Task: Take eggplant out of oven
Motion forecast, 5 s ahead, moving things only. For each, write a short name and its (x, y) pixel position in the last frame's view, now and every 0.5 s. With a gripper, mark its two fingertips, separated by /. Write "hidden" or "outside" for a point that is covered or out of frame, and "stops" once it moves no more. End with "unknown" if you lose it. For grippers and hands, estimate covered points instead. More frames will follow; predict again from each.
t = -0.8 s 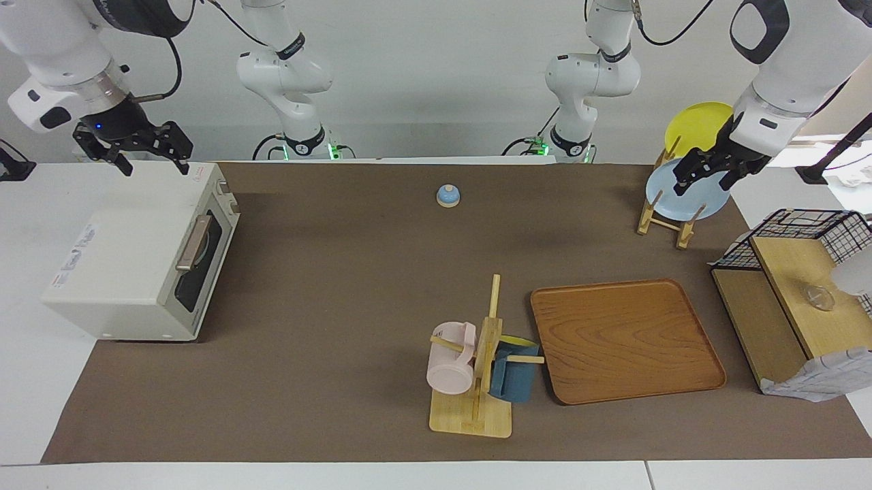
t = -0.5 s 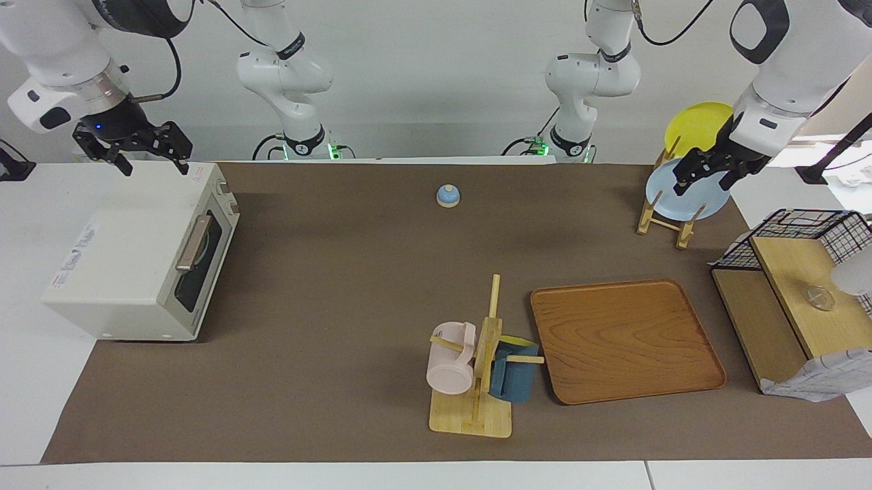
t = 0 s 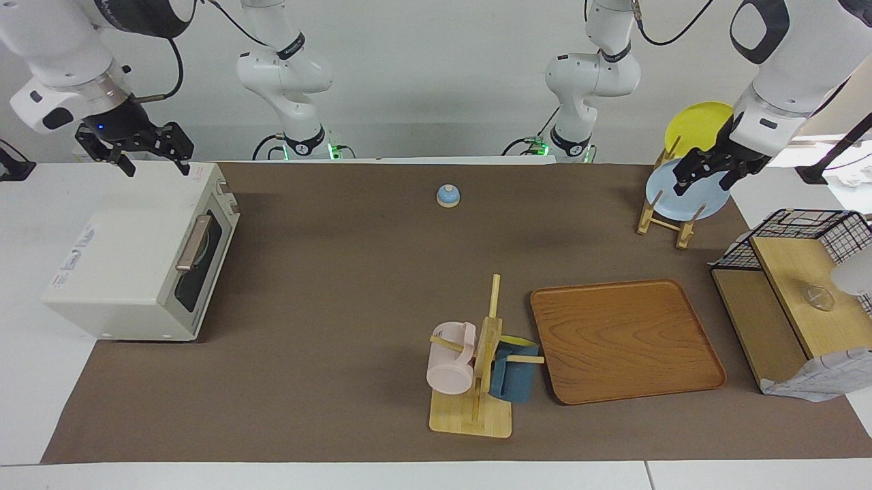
toaster oven door: (200, 264) (200, 264) (200, 264) (200, 264) (200, 264) (202, 265) (235, 273) (244, 281) stops
pale green plate: hidden hidden hidden hidden hidden hidden (208, 253) (208, 253) (208, 253) (222, 251) (266, 242)
dark purple eggplant: hidden hidden hidden hidden hidden hidden hidden (215, 242) (215, 242) (228, 240) (271, 233)
robot's right gripper: (142, 183)/(191, 181) (176, 193)/(187, 192) (191, 218)/(191, 218) (191, 233)/(192, 233) (206, 246)/(207, 246) (206, 247)/(206, 248) (273, 277)/(273, 277) (318, 292)/(319, 292) (261, 247)/(290, 251) (245, 246)/(271, 249) (259, 249)/(260, 249)

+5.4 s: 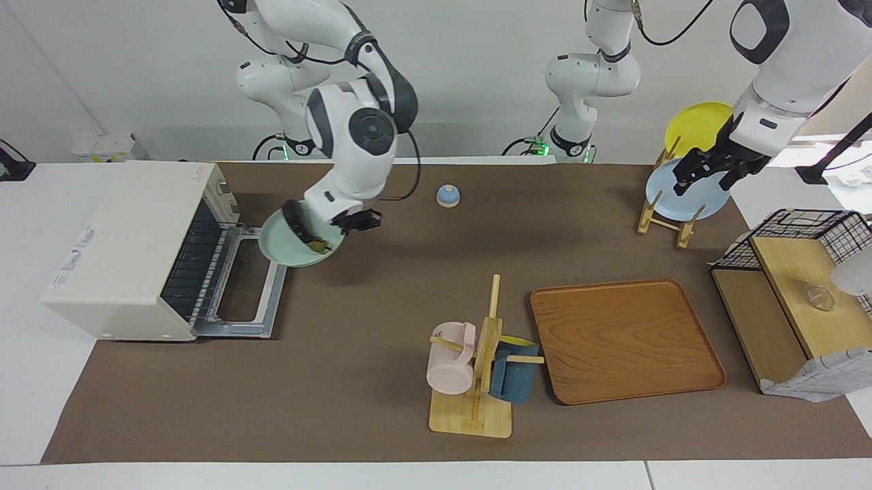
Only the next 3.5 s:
toaster oven door: (245, 282) (245, 282) (245, 282) (245, 282) (245, 281) (226, 272) (203, 264) (200, 264)
pale green plate: (300, 235) (417, 260) (452, 275) stops
dark purple eggplant: (302, 227) (421, 253) (459, 268) (459, 268) (461, 269) (501, 288) (595, 323) (628, 333)
robot's left gripper: (681, 191)/(726, 184) (681, 191)/(726, 184) (660, 204)/(700, 192) (487, 251)/(517, 237) (449, 276)/(470, 266) (483, 284)/(494, 278) (617, 323)/(632, 319) (627, 284)/(667, 276)
robot's right gripper: (347, 232)/(347, 232) (484, 269)/(485, 270) (453, 258)/(475, 264) (331, 277)/(333, 277) (299, 278)/(300, 278) (278, 264)/(278, 264) (191, 240)/(209, 239) (144, 188)/(194, 187)

